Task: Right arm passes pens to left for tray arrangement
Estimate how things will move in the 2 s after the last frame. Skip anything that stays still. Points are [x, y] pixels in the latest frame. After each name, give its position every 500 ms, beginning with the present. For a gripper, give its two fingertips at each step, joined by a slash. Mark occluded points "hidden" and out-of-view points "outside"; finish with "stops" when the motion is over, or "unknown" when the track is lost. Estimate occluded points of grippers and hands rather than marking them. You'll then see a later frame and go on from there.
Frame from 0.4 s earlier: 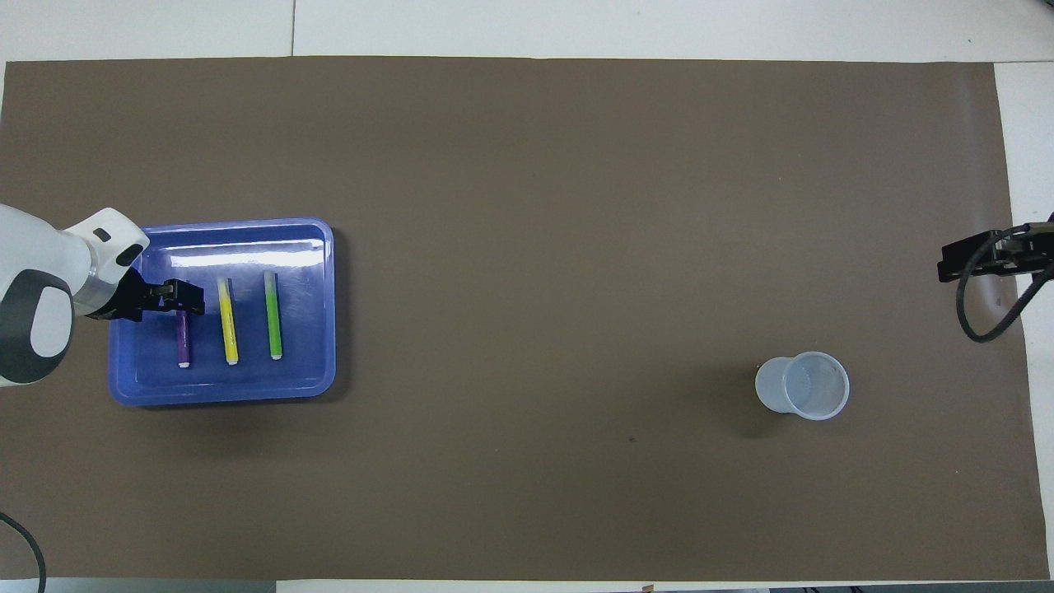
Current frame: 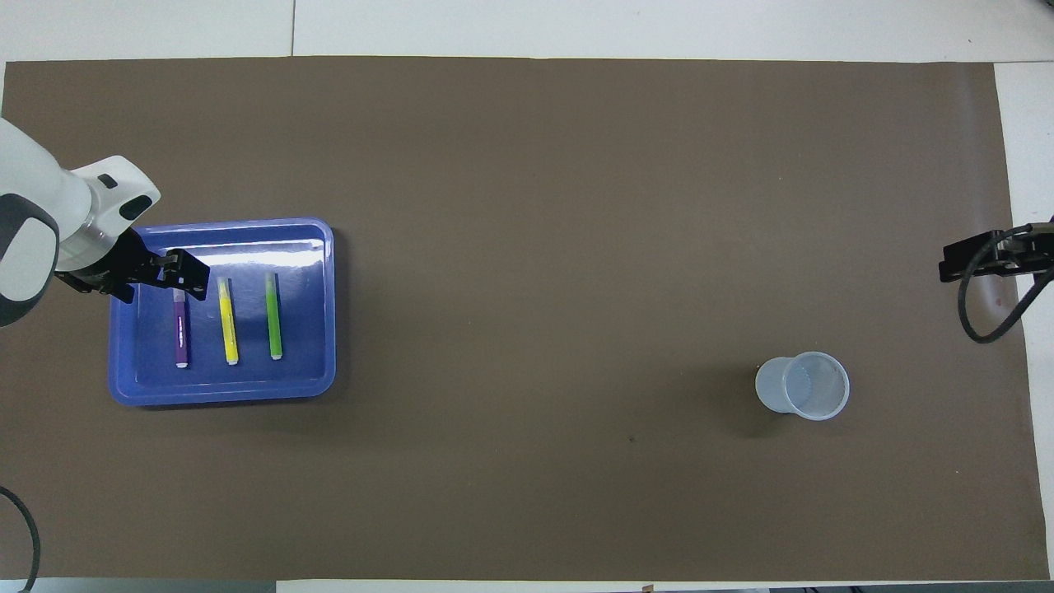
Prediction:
robot's left gripper: [209, 288]/[135, 288] [178, 310]/[89, 317] [194, 290]/[107, 298] [200, 286]/[114, 293] [169, 268]/[82, 281]

